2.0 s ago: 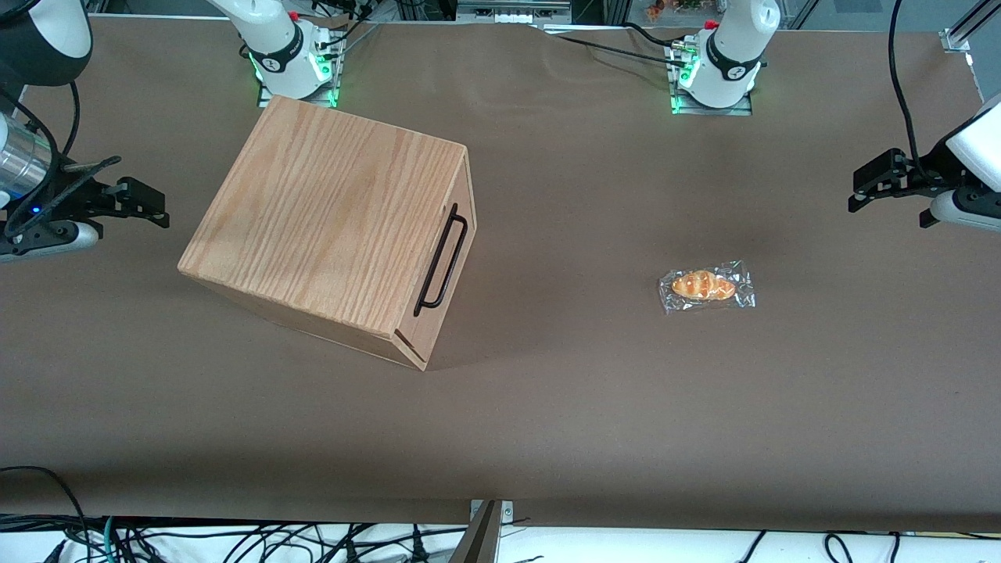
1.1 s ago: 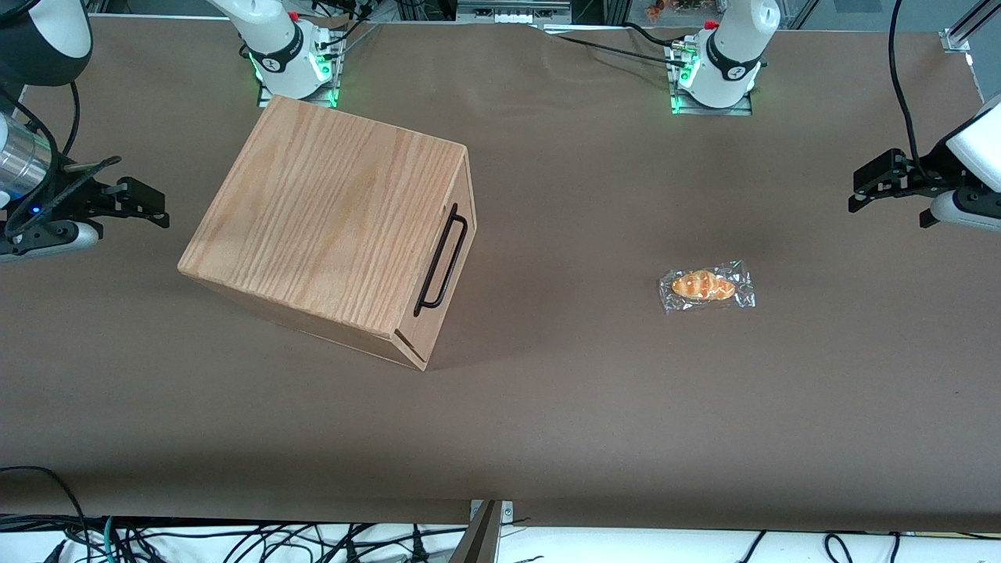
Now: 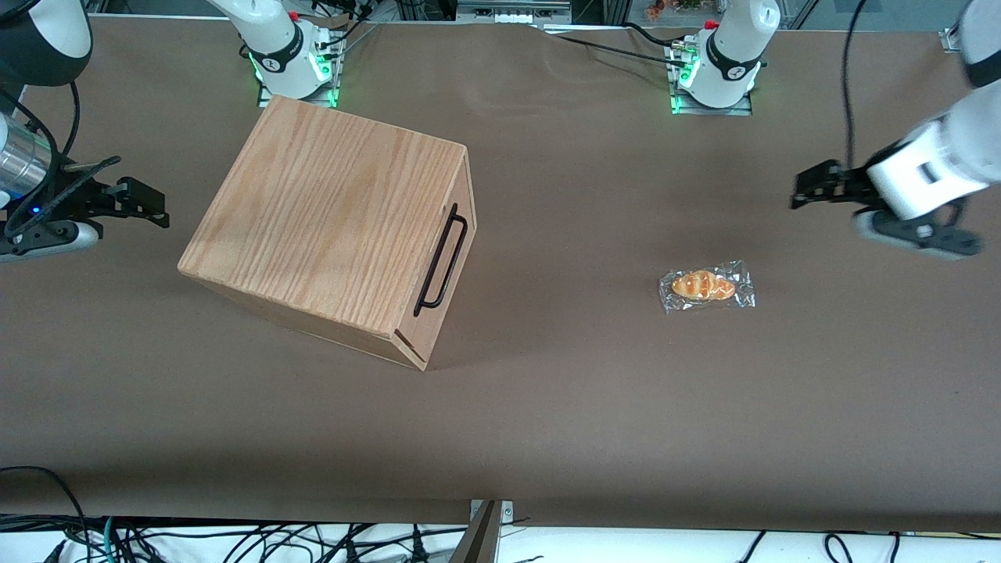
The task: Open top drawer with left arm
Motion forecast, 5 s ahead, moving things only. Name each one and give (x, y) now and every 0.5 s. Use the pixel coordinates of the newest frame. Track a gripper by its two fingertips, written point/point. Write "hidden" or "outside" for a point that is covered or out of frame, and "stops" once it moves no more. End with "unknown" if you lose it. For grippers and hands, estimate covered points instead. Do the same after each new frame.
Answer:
wooden top drawer with black handle: (364, 230) (364, 230) (364, 230) (364, 230) (375, 233) (387, 238) (401, 243) (424, 249) (443, 256) (450, 258) (450, 258)
gripper: (798, 202)/(856, 216) (628, 210)/(672, 232) (493, 234)/(537, 252) (456, 250)/(500, 263) (446, 251)/(490, 264) (454, 259)/(498, 272) (481, 285)/(525, 294) (504, 300)/(548, 306) (525, 309)/(568, 313) (533, 312)/(575, 315) (534, 308)/(577, 309)

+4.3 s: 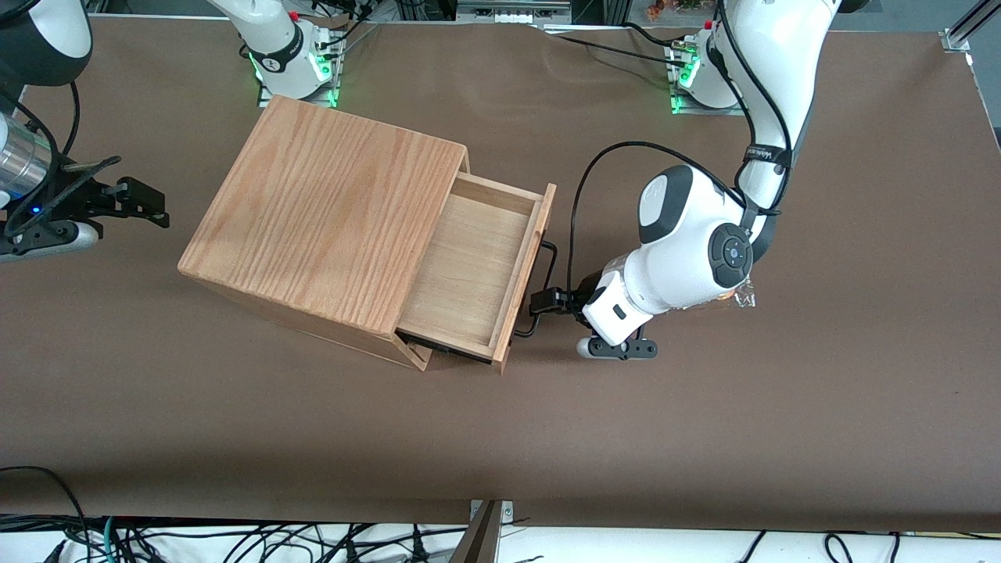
gripper: (532, 311)/(575, 315) (534, 313)/(577, 315) (562, 309)/(606, 307) (684, 311)/(727, 310) (761, 289)/(816, 298) (811, 264)/(873, 276) (854, 211)/(924, 222) (861, 177)/(931, 186) (861, 182)/(931, 191) (865, 188)/(933, 196) (862, 193)/(930, 201)

